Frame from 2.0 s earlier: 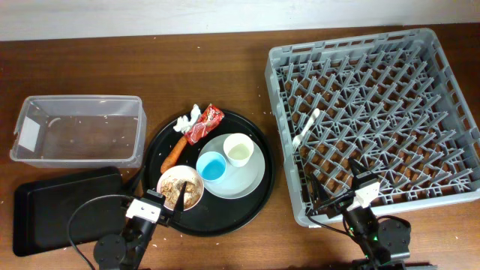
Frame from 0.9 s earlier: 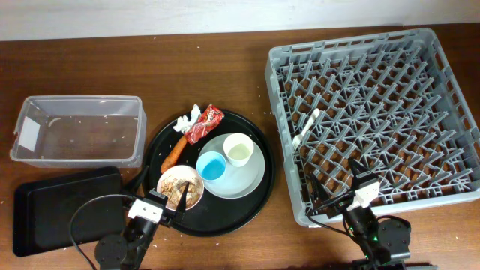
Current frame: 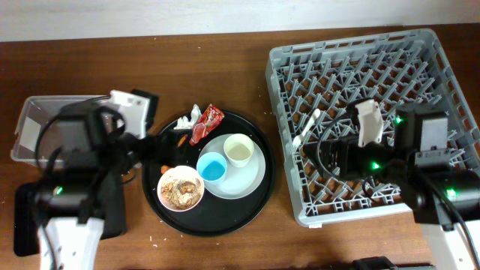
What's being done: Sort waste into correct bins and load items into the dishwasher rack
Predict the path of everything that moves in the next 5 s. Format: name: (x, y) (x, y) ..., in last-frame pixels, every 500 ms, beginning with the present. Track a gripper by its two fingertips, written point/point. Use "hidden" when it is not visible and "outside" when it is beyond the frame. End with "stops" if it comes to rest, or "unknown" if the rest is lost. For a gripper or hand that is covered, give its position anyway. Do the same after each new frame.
white cup: (239, 149) (239, 150) (243, 113) (261, 134) (278, 138) (363, 153) (405, 164) (397, 162) hidden hidden hidden
blue cup: (211, 167) (211, 167) (211, 167) (211, 167) (211, 167) (211, 167) (211, 167) (211, 164) (235, 152) (265, 140) (277, 141)
robot's left gripper: (153, 121)/(189, 132) (220, 129)/(241, 137) (230, 108)/(230, 109) (256, 130)/(256, 130) (272, 134)/(272, 138) (271, 121)/(271, 145) (270, 124)/(271, 147) (205, 128)/(230, 136) (198, 159)/(198, 159) (269, 136)/(269, 136) (271, 128)/(269, 148)
robot's right gripper: (305, 148)/(338, 140) (321, 151)/(356, 158) (321, 154)/(357, 161) (291, 160)/(299, 128) (270, 164)/(273, 141) (384, 141)/(399, 151) (397, 160)/(418, 177) (371, 145)/(393, 154) (364, 150)/(386, 157) (287, 155)/(296, 128) (272, 164)/(278, 141)

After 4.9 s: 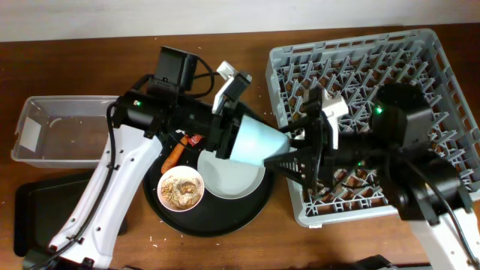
blue cup: (258, 143) (351, 133) (435, 156) (437, 157) hidden hidden hidden hidden hidden hidden hidden
red wrapper: (205, 124) (205, 124) (205, 124) (205, 124) (205, 124) (205, 124) (207, 127) (165, 108) (124, 139) stops
crumpled white napkin: hidden hidden hidden hidden hidden hidden hidden (191, 123) (191, 123) (191, 123) (140, 138)
robot's left gripper: (271, 131)/(269, 145) (270, 124)/(270, 146) (271, 125)/(270, 147) (257, 125)/(270, 145) (179, 146)/(207, 149) (180, 129)/(204, 133) (206, 122)/(211, 124) (193, 110)/(193, 110) (103, 106)/(128, 101) (200, 115)/(200, 115) (142, 105)/(163, 107)
robot's right gripper: (266, 159)/(270, 136) (333, 150)/(355, 140) (437, 149)/(457, 165) (440, 117)/(468, 144) (333, 137)/(367, 132) (280, 154)/(304, 147) (301, 172)/(326, 162) (303, 170)/(329, 160) (304, 174)/(330, 163) (305, 177)/(332, 167) (306, 179)/(333, 169)

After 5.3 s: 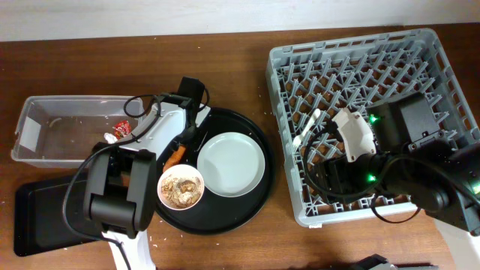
carrot: (175, 155) (172, 172) (105, 189) (96, 210) (98, 218) stops
pale grey plate: (231, 164) (227, 156) (227, 156) (227, 156) (227, 156) (236, 151) (282, 127) (327, 103) (363, 82) (360, 90) (360, 94)
pink bowl: (180, 187) (193, 197) (193, 197) (193, 197) (193, 197) (193, 197) (193, 197) (193, 197) (193, 197) (193, 197) (188, 196)
rice and food scraps: (180, 191) (193, 200) (193, 200) (193, 200) (193, 200) (193, 200) (193, 200) (193, 200) (193, 200) (193, 200) (188, 199)
robot's left gripper: (181, 139)/(193, 144) (170, 157)/(180, 160) (103, 148)/(109, 146) (74, 221)/(90, 184) (146, 141)/(182, 146) (130, 152)/(171, 153) stops
robot's right gripper: (307, 179)/(333, 170) (307, 179)/(333, 170) (307, 180)/(333, 171) (307, 180)/(333, 170) (268, 144)/(286, 143) (251, 154)/(260, 154) (353, 88)/(353, 88) (376, 86)/(377, 86) (389, 74)/(389, 74) (388, 62)/(388, 62) (375, 68)/(414, 64)

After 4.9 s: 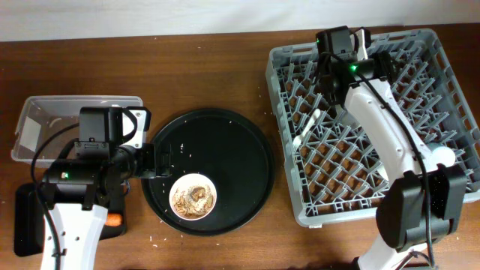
pink bowl: (193, 197) (169, 195) (144, 193) (119, 191) (82, 186) (144, 144) (257, 97) (313, 91) (312, 101) (312, 107) (312, 107)
rice and food scraps: (193, 200) (169, 198) (144, 197) (119, 196) (96, 207) (90, 210) stops
robot's left gripper: (129, 152)/(171, 153) (150, 150)/(188, 153) (215, 205)/(215, 205) (160, 177)/(160, 177) (86, 179)/(86, 179) (87, 173)/(87, 173) (279, 88)/(279, 88) (311, 93)/(320, 92) (186, 79)/(206, 72) (57, 231)/(114, 219) (58, 244)/(115, 233)
robot's right gripper: (374, 74)/(397, 65) (374, 139)/(426, 149) (353, 122)/(402, 132) (360, 130)/(409, 141) (359, 129)/(409, 139) (362, 132)/(412, 143) (363, 135)/(414, 145) (363, 138)/(414, 149) (416, 174)/outside (401, 189)/(462, 186) (325, 167)/(364, 161)

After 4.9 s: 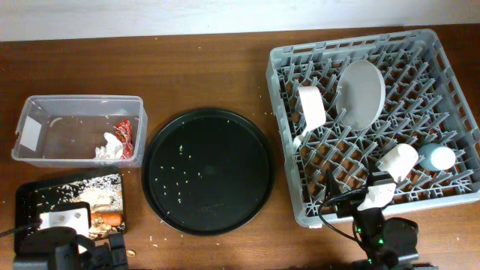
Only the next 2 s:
robot's left gripper: (58, 244)/(115, 233) (58, 244)/(115, 233) (108, 177)/(150, 171) (114, 175)/(154, 169) (114, 175)/(154, 169)

